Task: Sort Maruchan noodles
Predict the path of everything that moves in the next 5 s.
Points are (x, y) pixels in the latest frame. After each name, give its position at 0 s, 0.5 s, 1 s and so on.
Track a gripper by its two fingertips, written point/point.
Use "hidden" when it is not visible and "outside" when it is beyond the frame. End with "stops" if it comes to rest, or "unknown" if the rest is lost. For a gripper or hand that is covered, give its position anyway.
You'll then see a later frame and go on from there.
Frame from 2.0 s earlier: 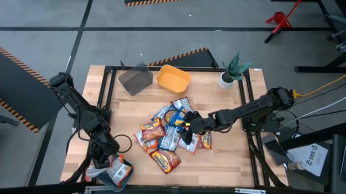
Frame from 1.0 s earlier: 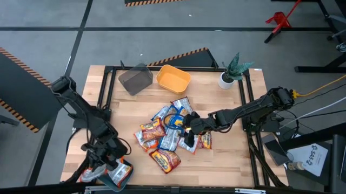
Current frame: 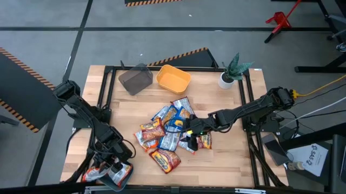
teal container: (113, 174) (113, 174) (113, 174) (113, 174) (113, 174) (112, 170) (112, 164) stops
orange noodle packet: (96, 172) (96, 172) (96, 172) (96, 172) (95, 171) (95, 167) (97, 165) stops
orange noodle packet: (118, 171) (118, 171) (118, 171) (118, 172) (118, 172) (117, 168) (117, 164) stops
robot's left gripper: (97, 171)/(99, 173) (95, 170)/(99, 173) (102, 169)/(107, 172) (105, 176)/(111, 178) (108, 178)/(113, 180) (102, 168)/(106, 170) (102, 168)/(106, 170) (118, 167)/(123, 169) (150, 129)/(154, 132) (147, 119)/(151, 124) (148, 118)/(150, 123)
robot's right gripper: (181, 141)/(181, 133) (181, 141)/(182, 133) (177, 144)/(177, 136) (171, 148)/(170, 141) (171, 149)/(170, 141) (171, 149)/(170, 141) (172, 149)/(171, 141) (173, 145)/(173, 138) (174, 139)/(175, 131) (170, 140)/(171, 129) (169, 129)/(172, 119)

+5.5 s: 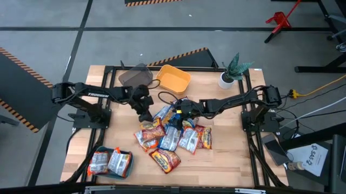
red noodle packet: (152, 130) (152, 132) (151, 134) (151, 135) (152, 129) (149, 109) (145, 89) (141, 74) (135, 79) (134, 83) (133, 86)
robot's left gripper: (152, 118)/(153, 122) (155, 123)/(155, 127) (155, 128)/(154, 130) (155, 130)/(155, 130) (155, 123)/(155, 123) (153, 102)/(153, 102) (148, 81)/(148, 81) (137, 71)/(137, 71) (134, 75)/(134, 75) (134, 82)/(134, 82) (132, 79)/(134, 79)

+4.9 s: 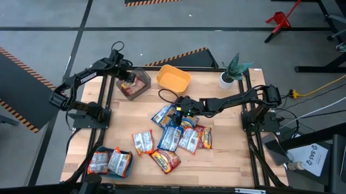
blue noodle packet: (184, 119) (184, 119) (184, 119) (184, 119) (183, 119) (181, 117) (178, 104) (180, 79) (179, 80) stops
robot's left gripper: (131, 78)/(133, 79) (135, 77)/(138, 78) (158, 89)/(159, 92) (166, 99)/(167, 103) (176, 102)/(177, 104) (176, 99)/(178, 101) (172, 89)/(174, 92) (170, 84)/(172, 86) (169, 81)/(172, 85) (170, 73)/(174, 76) (176, 75)/(179, 78)
robot's right gripper: (168, 115)/(173, 106) (168, 115)/(174, 106) (182, 113)/(186, 104) (188, 117)/(188, 107) (189, 124)/(187, 115) (187, 119)/(187, 118) (181, 101)/(181, 101) (185, 79)/(185, 79) (183, 77)/(183, 77) stops

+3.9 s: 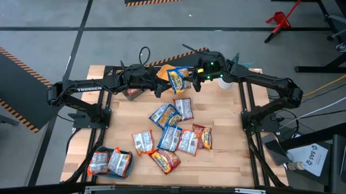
blue noodle packet: (179, 80) (178, 79) (177, 79) (177, 78) (174, 73) (173, 73) (172, 71) (170, 67) (170, 67) (167, 67) (163, 70)
robot's left gripper: (169, 82)/(172, 85) (169, 73)/(173, 77) (176, 75)/(179, 78) (176, 76)/(178, 77) (173, 72)/(176, 73) (172, 72)/(175, 71) (174, 73)/(177, 73) (168, 66)/(172, 68) (169, 66)/(172, 68) (165, 65)/(168, 68) (162, 69)/(166, 71)
robot's right gripper: (183, 78)/(184, 78) (182, 76)/(183, 76) (181, 77)/(181, 77) (181, 78)/(181, 77) (186, 71)/(188, 65) (195, 64)/(197, 59) (195, 67)/(197, 62) (196, 69)/(198, 64) (196, 68)/(199, 63) stops

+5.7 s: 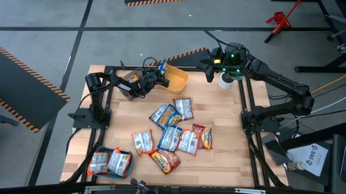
blue noodle packet: (170, 117) (170, 117) (170, 117) (170, 117) (170, 117) (170, 117) (170, 117) (172, 109) (175, 89) (177, 79) (176, 79)
robot's left gripper: (161, 70)/(165, 72) (160, 69)/(166, 72) (158, 67)/(165, 71) (160, 63)/(167, 69) (166, 95)/(171, 101) (167, 111)/(172, 116) (167, 117)/(170, 120) (170, 111)/(172, 111) (169, 84)/(171, 83) (173, 78)/(174, 77) (172, 79)/(172, 77)
robot's right gripper: (197, 67)/(199, 61) (197, 69)/(199, 64) (197, 71)/(199, 66) (198, 88)/(200, 84) (192, 101)/(194, 97) stops

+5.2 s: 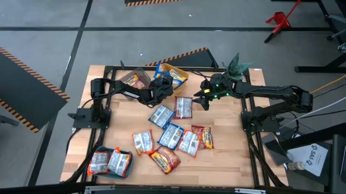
robot's left gripper: (171, 79)/(171, 77) (171, 79)/(172, 77) (170, 78)/(171, 74) (171, 78)/(173, 74) (177, 83)/(179, 79) (176, 90)/(179, 86) (176, 88)/(179, 84) (169, 83)/(173, 81) (168, 83)/(171, 81) (169, 90)/(173, 90) (157, 106)/(162, 109)
robot's right gripper: (192, 101)/(194, 96) (192, 101)/(194, 96) (192, 101)/(194, 97) (192, 101)/(194, 97) (192, 102)/(194, 97) (192, 102)/(194, 97) (192, 102)/(194, 97) (192, 101)/(194, 97) (192, 101)/(194, 96) (192, 103)/(193, 98) (181, 113)/(182, 108)

